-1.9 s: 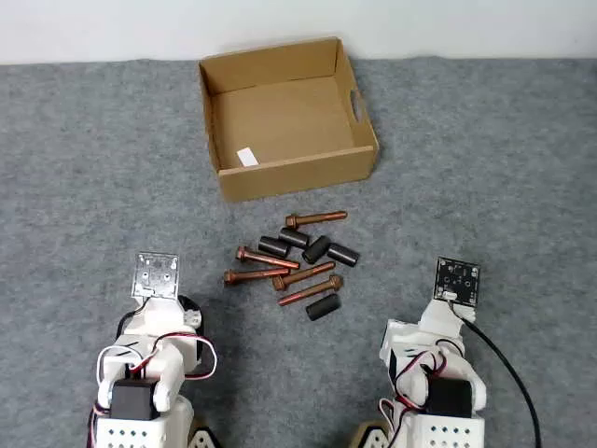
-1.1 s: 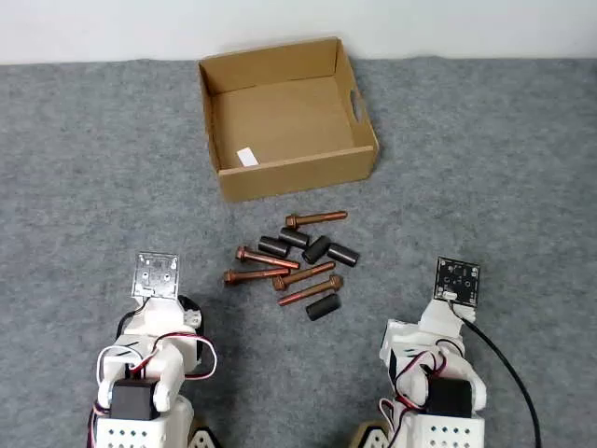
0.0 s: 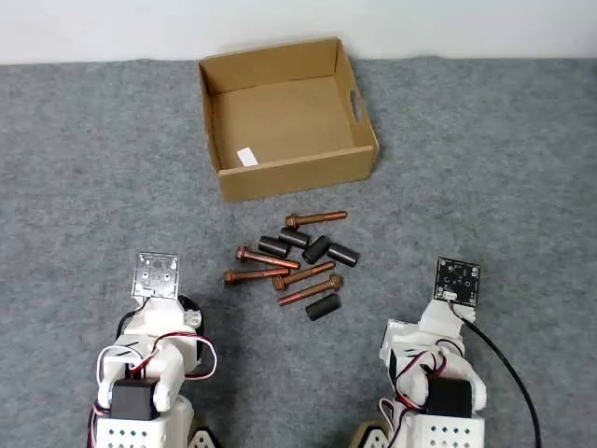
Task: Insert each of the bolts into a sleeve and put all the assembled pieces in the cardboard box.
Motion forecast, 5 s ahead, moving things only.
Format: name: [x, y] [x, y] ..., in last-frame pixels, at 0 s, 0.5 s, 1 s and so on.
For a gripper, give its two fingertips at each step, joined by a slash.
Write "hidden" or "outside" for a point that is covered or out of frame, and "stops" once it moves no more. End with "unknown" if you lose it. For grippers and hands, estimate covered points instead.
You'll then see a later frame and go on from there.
right gripper: [407, 327]/[413, 327] [407, 327]/[413, 327] [407, 327]/[413, 327] [400, 327]/[407, 327] [409, 301]/[416, 301] [425, 288]/[433, 285] [403, 279]/[414, 263] [374, 274]/[386, 254] [345, 269]/[357, 245] [343, 257]/[354, 236] [357, 240]/[367, 225]

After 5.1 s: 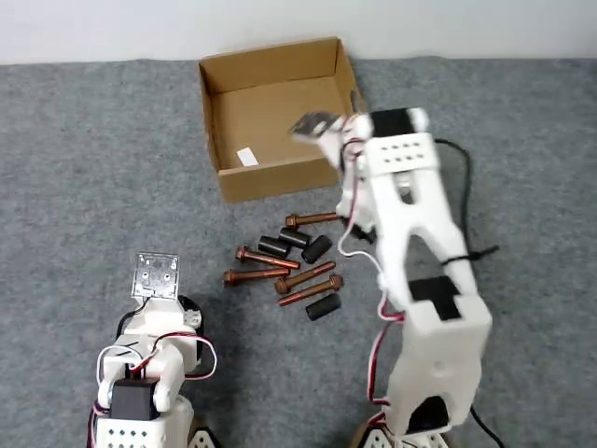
left gripper: [175, 298]/[181, 297] [175, 298]/[181, 297] [176, 298]/[182, 297] [163, 272]/[169, 271] [167, 257]/[174, 258] [225, 258]/[236, 271] [291, 266]/[299, 291] [312, 272]/[317, 293] [317, 278]/[321, 294] [315, 279]/[320, 290] [288, 260]/[298, 268]
right gripper: [360, 236]/[369, 223] [402, 212]/[416, 203] [454, 235]/[471, 231] [471, 267]/[488, 265] [479, 281]/[496, 281] [479, 284]/[497, 284] [479, 285]/[497, 285] [479, 283]/[497, 283] [478, 280]/[495, 280] [468, 277]/[486, 277] [424, 272]/[444, 271]

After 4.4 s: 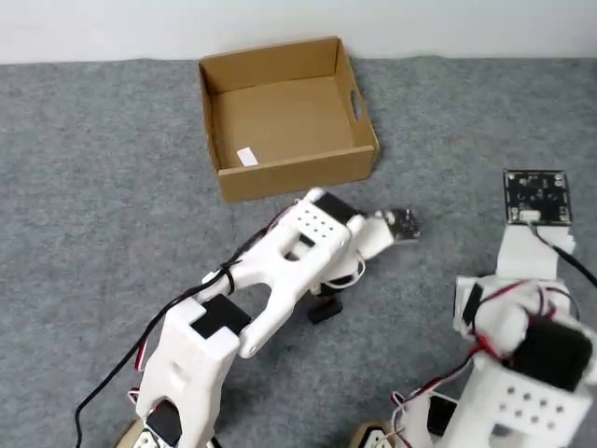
copper bolt: hidden hidden hidden [256, 238] [257, 242] [258, 245] [258, 255] [258, 264] [263, 278] [270, 295] [310, 266]
black sleeve: hidden hidden hidden [358, 265] [316, 279] [273, 292] [274, 294] [276, 297] [275, 300] [272, 304] [307, 274]
left gripper: [321, 283]/[325, 294] [294, 264]/[302, 273] [266, 245]/[280, 251] [244, 231]/[262, 234] [239, 233]/[261, 233] [235, 235]/[259, 231] [237, 243]/[261, 243] [241, 253]/[264, 255] [248, 270]/[273, 273] [246, 279]/[284, 301] [211, 264]/[232, 275]
right gripper: [477, 278]/[494, 278] [433, 273]/[452, 272] [389, 267]/[410, 266] [345, 267]/[368, 264] [304, 284]/[326, 275] [263, 301]/[285, 286] [264, 303]/[286, 286] [265, 305]/[287, 287] [266, 306]/[287, 287] [265, 308]/[286, 289] [299, 275]/[322, 262]

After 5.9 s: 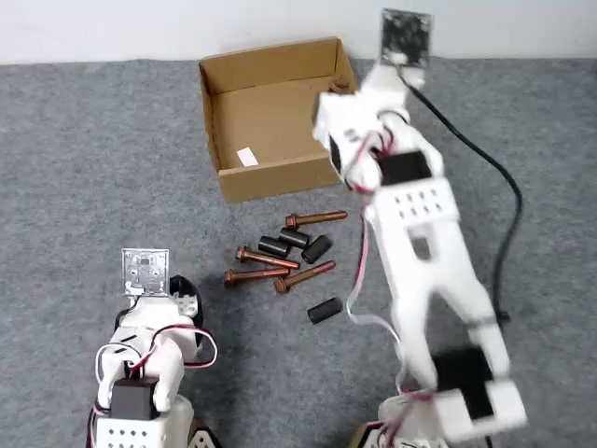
copper bolt: [339, 91] [318, 111] hidden hidden hidden hidden [326, 142] [326, 142] [326, 142] hidden [326, 142]
black sleeve: [316, 249] [316, 249] [316, 249] [316, 249] [316, 249] [316, 249] [316, 249] [315, 248] [315, 247] [322, 224] [367, 234]
black sleeve: [294, 238] [294, 238] [294, 238] [294, 238] [294, 238] [294, 238] [294, 238] [295, 234] [296, 229] stops
right gripper: [321, 97]/[344, 96] [308, 118]/[328, 117] [310, 139]/[334, 136] [306, 147]/[335, 144] [296, 158]/[329, 157] [288, 210]/[326, 208] [295, 244]/[329, 246] [300, 246]/[327, 249] [303, 242]/[323, 245] [313, 218]/[332, 222] [360, 225]/[379, 231]

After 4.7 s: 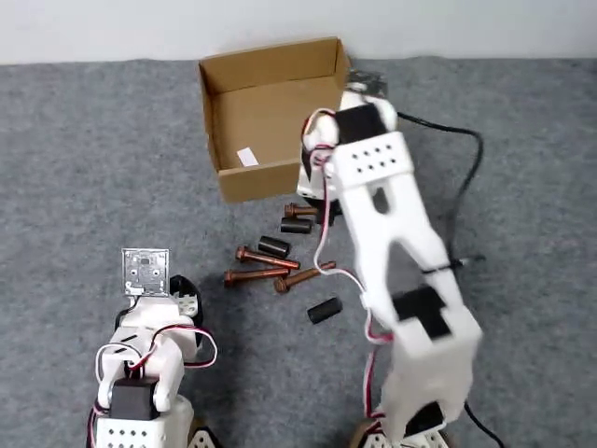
black sleeve: [326, 213] [395, 247] hidden [437, 298] [440, 299] [449, 301] [449, 301] [449, 301] [449, 301] [440, 299] [405, 302]
copper bolt: [266, 259] [266, 259] [266, 259] [266, 259] [266, 259] [266, 259] [266, 259] [266, 259] [261, 262] [251, 260] [245, 243]
copper bolt: [255, 275] [255, 275] [255, 275] [255, 275] [255, 275] [255, 275] [255, 275] [255, 277] [247, 283] [232, 291] [229, 291]
left gripper: [172, 278]/[178, 277] [172, 278]/[178, 277] [173, 281]/[179, 280] [173, 266]/[180, 265] [213, 247]/[254, 237] [237, 255]/[285, 235] [240, 262]/[283, 242] [240, 262]/[272, 244] [241, 263]/[262, 250] [241, 254]/[257, 248] [235, 231]/[252, 229]
right gripper: [317, 207]/[337, 210] [388, 237]/[407, 245] [422, 278]/[437, 289] [424, 290]/[442, 304] [427, 290]/[446, 305] [437, 290]/[453, 307] [437, 290]/[453, 307] [437, 290]/[453, 307] [437, 290]/[453, 307] [428, 290]/[446, 306] [391, 297]/[413, 304]

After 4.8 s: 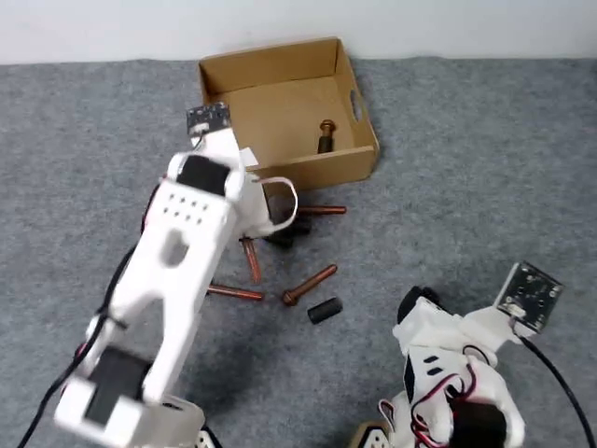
black sleeve: [428, 298] [370, 309] [326, 314] [293, 316] [296, 312] stops
copper bolt: [248, 248] [240, 236] [247, 240] [257, 250] [265, 269] [273, 276] [274, 269] [280, 276] [292, 274] stops
left gripper: [238, 236]/[254, 232] [230, 224]/[248, 225] [231, 230]/[252, 229] [235, 240]/[259, 238] [244, 256]/[270, 256] [252, 263]/[279, 265] [254, 257]/[279, 258] [264, 264]/[288, 267] [278, 261]/[300, 265] [274, 256]/[295, 259] [278, 257]/[298, 260]
right gripper: [415, 289]/[436, 303] [355, 308]/[379, 306] [310, 316]/[334, 305] [277, 320]/[301, 303] [280, 317]/[303, 301] stops

